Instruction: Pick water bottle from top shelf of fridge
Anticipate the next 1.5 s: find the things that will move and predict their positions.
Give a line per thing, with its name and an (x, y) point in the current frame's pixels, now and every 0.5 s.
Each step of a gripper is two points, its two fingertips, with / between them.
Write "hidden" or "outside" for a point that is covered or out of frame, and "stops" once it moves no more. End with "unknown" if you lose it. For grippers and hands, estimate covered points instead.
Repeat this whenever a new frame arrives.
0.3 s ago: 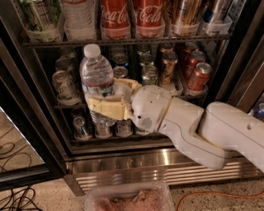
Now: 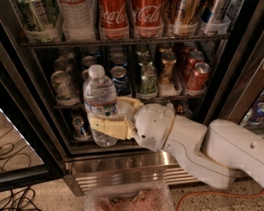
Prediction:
clear plastic water bottle: (101, 107) (112, 117) (117, 136) (119, 151)
robot gripper: (91, 123)/(111, 99) (100, 130)/(121, 110) (105, 148)/(127, 128) (107, 164)/(130, 143)

